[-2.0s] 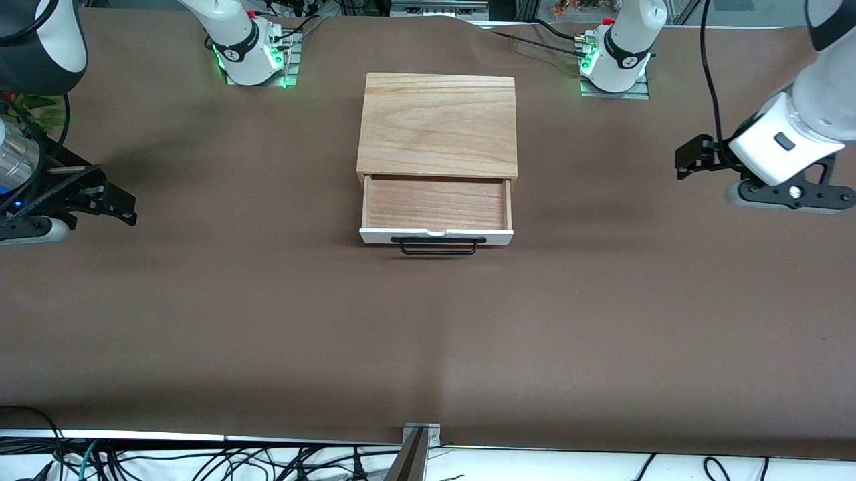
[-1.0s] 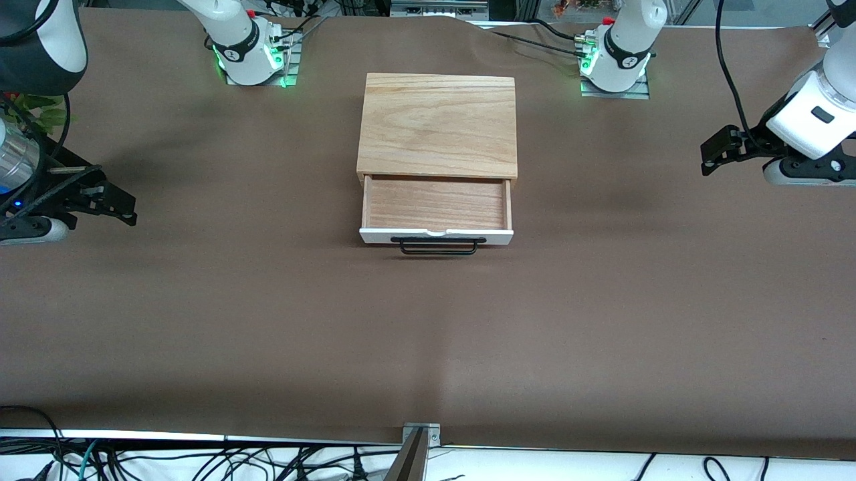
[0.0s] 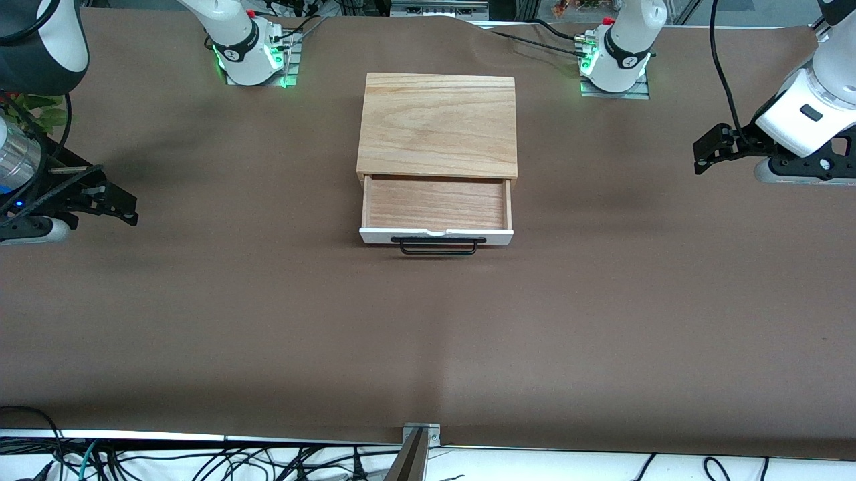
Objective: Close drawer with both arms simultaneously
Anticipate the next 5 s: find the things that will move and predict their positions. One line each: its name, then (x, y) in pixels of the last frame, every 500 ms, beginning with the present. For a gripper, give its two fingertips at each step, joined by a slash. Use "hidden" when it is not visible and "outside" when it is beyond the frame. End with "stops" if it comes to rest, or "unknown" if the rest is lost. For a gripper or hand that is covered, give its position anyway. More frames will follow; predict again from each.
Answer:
robot's left gripper: (697, 169)/(753, 171) (697, 169)/(753, 171) (697, 169)/(753, 171) (689, 172)/(744, 175) (640, 170)/(686, 179) (562, 222)/(599, 230) (503, 252)/(532, 255) (468, 249)/(495, 248) (461, 248)/(486, 248) (455, 243)/(480, 244) (448, 238)/(476, 241)
robot's right gripper: (79, 224)/(133, 221) (79, 224)/(133, 221) (79, 224)/(133, 221) (118, 239)/(170, 233) (213, 276)/(258, 265) (271, 292)/(312, 279) (326, 289)/(362, 276) (365, 275)/(399, 259) (389, 262)/(421, 244) stops

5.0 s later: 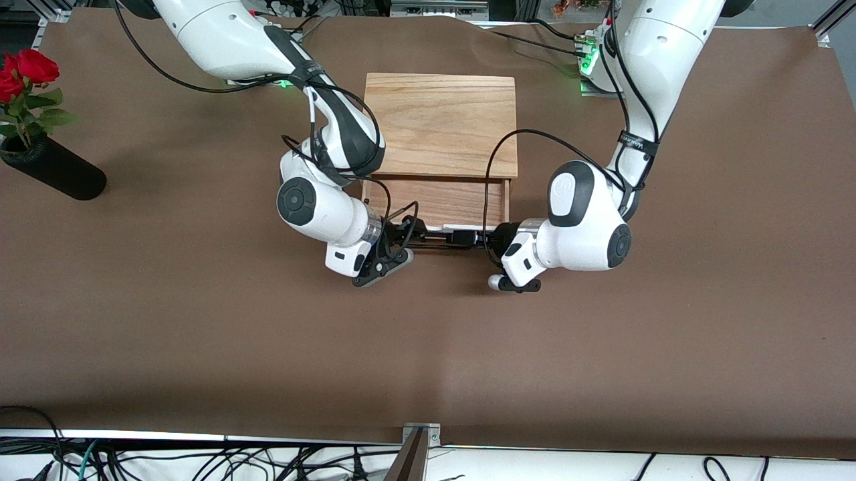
white-fronted wooden drawer: (436, 183) (437, 172) (437, 161) (437, 151) (437, 144) stops
robot's left gripper: (447, 237)/(475, 241) (446, 227)/(476, 234) (450, 211)/(480, 219) (453, 204)/(483, 213) (458, 195)/(489, 204) (459, 188)/(490, 197) (465, 185)/(497, 195) (520, 188)/(555, 200) (596, 186)/(642, 199) (631, 172)/(681, 184) (632, 172)/(681, 184)
robot's right gripper: (390, 257)/(422, 239) (394, 244)/(427, 228) (402, 232)/(434, 215) (398, 218)/(431, 202) (398, 208)/(431, 194) (397, 201)/(430, 186) (397, 200)/(430, 186) (398, 209)/(433, 193) (341, 248)/(381, 234) (227, 276)/(274, 273) (119, 273)/(169, 279)

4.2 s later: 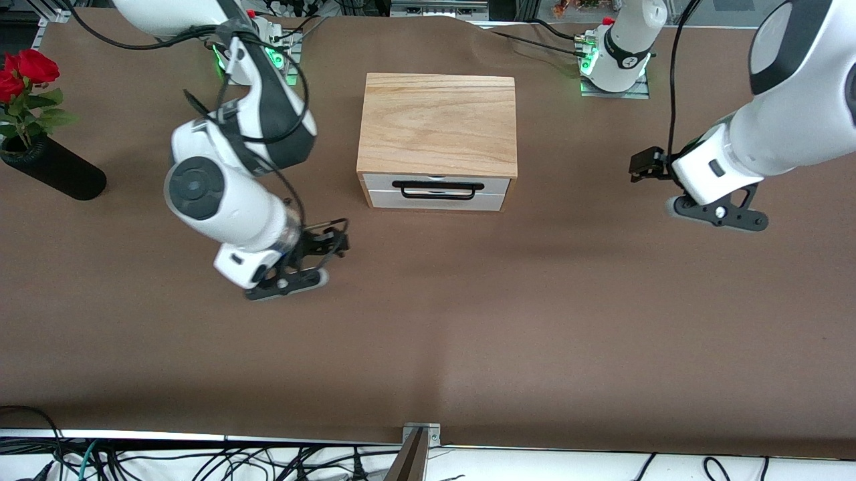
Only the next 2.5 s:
robot's left gripper: (633, 176)/(682, 188) (629, 172)/(679, 184) (644, 171)/(695, 182) (678, 181)/(733, 188) (674, 176)/(729, 180) (672, 172)/(727, 176)
robot's right gripper: (296, 263)/(339, 253) (164, 278)/(213, 281) (75, 261)/(125, 270) (51, 232)/(103, 241) (68, 222)/(119, 229) (75, 223)/(127, 228)

